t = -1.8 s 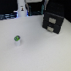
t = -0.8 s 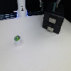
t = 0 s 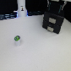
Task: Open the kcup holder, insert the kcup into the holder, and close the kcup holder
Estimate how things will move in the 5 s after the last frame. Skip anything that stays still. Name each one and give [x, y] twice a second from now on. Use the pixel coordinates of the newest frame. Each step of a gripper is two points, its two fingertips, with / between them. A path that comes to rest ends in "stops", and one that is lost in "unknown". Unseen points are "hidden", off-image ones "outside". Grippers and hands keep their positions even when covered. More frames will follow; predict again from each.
black k-cup holder drawer with grey handle: [53, 19] [53, 19] [53, 19] [53, 19] [53, 19] [53, 19] [53, 20] [52, 22] [52, 24] [51, 26] [51, 27]
robot gripper with teal finger pads: [49, 11]/[59, 13] [49, 14]/[59, 17] [49, 17]/[58, 20] [48, 20]/[57, 23] [48, 21]/[57, 23] [49, 21]/[56, 23] [48, 24]/[55, 26] [47, 27]/[55, 29] [45, 30]/[54, 33] [45, 32]/[54, 36] [44, 34]/[53, 38]

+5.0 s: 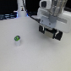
robot gripper with teal finger pads: [44, 34]/[53, 38] [42, 33]/[53, 39] [38, 31]/[49, 39] [34, 28]/[42, 39] [32, 26]/[35, 38] [27, 27]/[28, 39] [22, 29]/[22, 41] [19, 32]/[19, 43] [17, 34]/[16, 46] [17, 35]/[16, 47] [18, 36]/[17, 47]

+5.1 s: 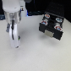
white k-cup with green lid: [18, 41] [18, 40] [18, 38] [22, 30] [28, 19] [35, 15] [41, 11] [44, 11] [46, 12] [47, 13] [48, 13]
robot gripper with teal finger pads: [18, 36]/[17, 47] [18, 39]/[17, 44] [19, 37]/[18, 42] [22, 28]/[22, 33] [27, 17]/[30, 21] [34, 13]/[38, 16] [39, 10]/[45, 12] [42, 9]/[48, 12] [43, 10]/[49, 13] [44, 12]/[50, 14] [46, 11]/[51, 14]

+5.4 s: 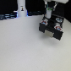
white k-cup with green lid: [49, 13] [50, 14] [51, 15] [52, 16] [52, 16] [53, 17] [53, 18] [52, 20] [52, 21] [51, 23] [51, 23]
robot gripper with teal finger pads: [47, 11]/[52, 13] [48, 12]/[53, 14] [48, 13]/[54, 15] [49, 14]/[55, 16] [50, 14]/[56, 16] [50, 15]/[56, 17] [51, 15]/[57, 18] [50, 18]/[56, 20] [49, 18]/[58, 21] [48, 18]/[59, 22] [48, 18]/[59, 20]

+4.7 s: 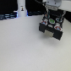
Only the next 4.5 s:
black k-cup holder drawer with grey handle: [51, 27] [51, 27] [51, 27] [51, 27] [51, 27] [51, 26] [52, 25] [52, 23] [53, 21] [53, 19]
robot gripper with teal finger pads: [48, 18]/[60, 20] [47, 18]/[59, 19] [44, 21]/[56, 24] [42, 29]/[54, 34] [42, 34]/[55, 37] [43, 37]/[55, 38] [46, 36]/[56, 35] [49, 32]/[58, 31] [50, 28]/[59, 26] [51, 23]/[59, 21]

